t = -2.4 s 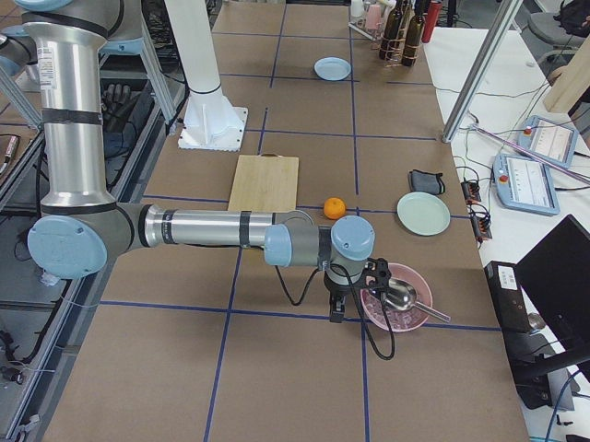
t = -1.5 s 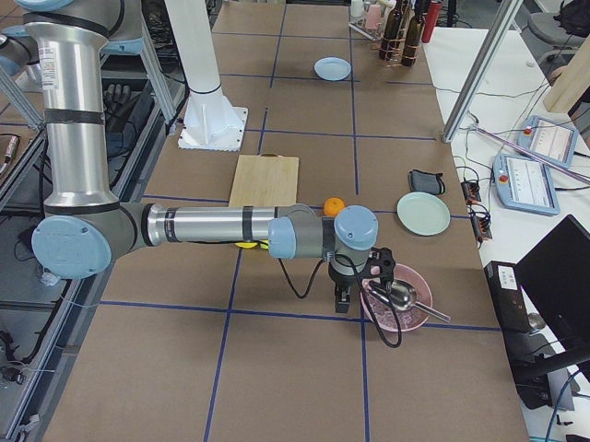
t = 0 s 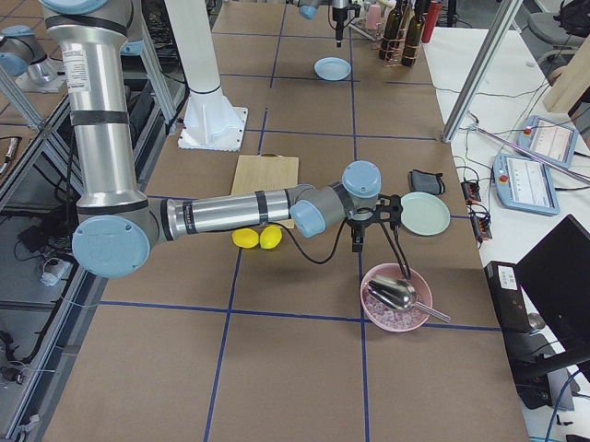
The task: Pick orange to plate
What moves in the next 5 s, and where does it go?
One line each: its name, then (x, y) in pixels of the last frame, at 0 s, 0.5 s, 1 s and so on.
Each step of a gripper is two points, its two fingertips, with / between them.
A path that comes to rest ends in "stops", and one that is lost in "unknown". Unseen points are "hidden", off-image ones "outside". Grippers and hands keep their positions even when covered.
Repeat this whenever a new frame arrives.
light blue plate: (333, 68) (333, 68) (333, 68) (333, 68) (333, 68) (331, 69) (334, 68) (342, 72) (340, 99) (338, 122) (337, 125)
robot's left gripper: (340, 40)/(339, 46) (337, 49)/(336, 55) (336, 54)/(335, 58) (334, 57)/(333, 61) (333, 59)/(333, 62) (333, 60)/(332, 60) (332, 56)/(332, 56) (344, 60)/(344, 60) (336, 90)/(336, 90) (331, 112)/(332, 112) (329, 113)/(331, 115)
robot's right gripper: (358, 218)/(357, 246) (359, 209)/(357, 236) (359, 203)/(357, 230) (358, 199)/(356, 225) (357, 195)/(354, 221) (357, 195)/(354, 221) (356, 195)/(354, 221) (354, 194)/(352, 217) (346, 180)/(344, 202) (342, 178)/(340, 199) (341, 178)/(339, 199)

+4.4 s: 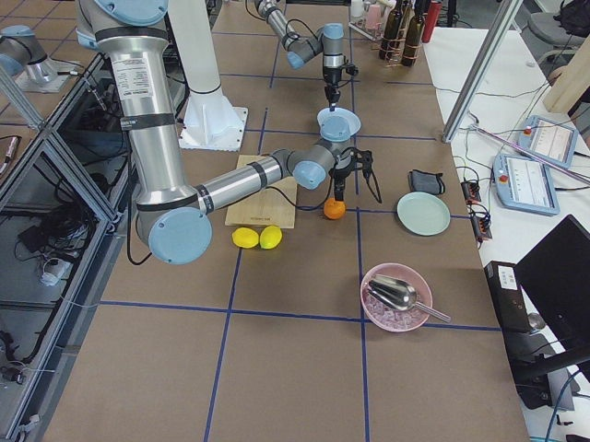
robot's left gripper: (332, 111)/(332, 111) (330, 113)/(331, 114) (331, 102)/(337, 106) (333, 97)/(339, 100) stops
robot's right gripper: (342, 178)/(341, 199) (341, 178)/(340, 199) (337, 180)/(336, 200) (334, 188)/(333, 208) (338, 192)/(338, 211) (341, 195)/(342, 214) (342, 195)/(344, 214) (342, 197)/(343, 216) (341, 195)/(343, 214) (337, 198)/(338, 217) (335, 197)/(336, 215)

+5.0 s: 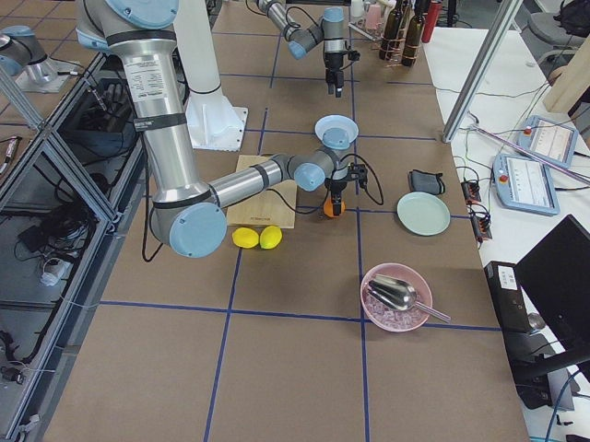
orange: (334, 206) (336, 186) (339, 166) (337, 152) (336, 138) (334, 124) stops
robot's left gripper: (331, 94)/(338, 97) (332, 92)/(338, 95) (339, 74)/(344, 76) (354, 45)/(355, 48) (362, 12)/(359, 19) outside/(358, 3) outside/(358, 0) outside outside outside outside
robot's right gripper: (335, 197)/(336, 215) (333, 191)/(335, 206) (338, 161)/(339, 176) (339, 130)/(339, 144) (339, 119)/(338, 132) (334, 119)/(334, 131) (335, 116)/(335, 131) (338, 113)/(339, 128) (338, 123)/(342, 137) (345, 147)/(353, 166) (342, 189)/(352, 211)

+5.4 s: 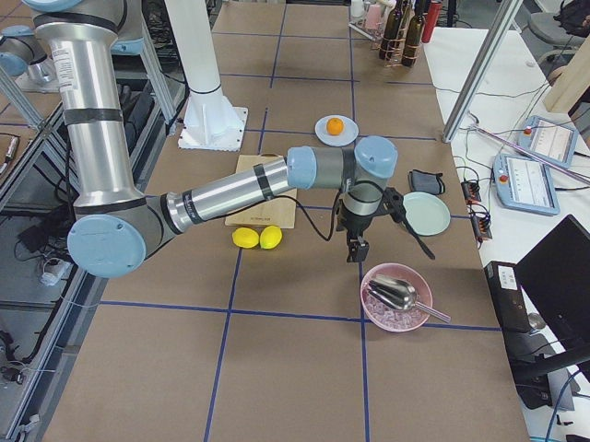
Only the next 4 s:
robot's right gripper: (340, 231)/(350, 259) (336, 275)/(344, 309) (331, 289)/(337, 324) (330, 291)/(334, 326) (331, 292)/(334, 326) (332, 291)/(334, 325) (334, 289)/(336, 324) stops

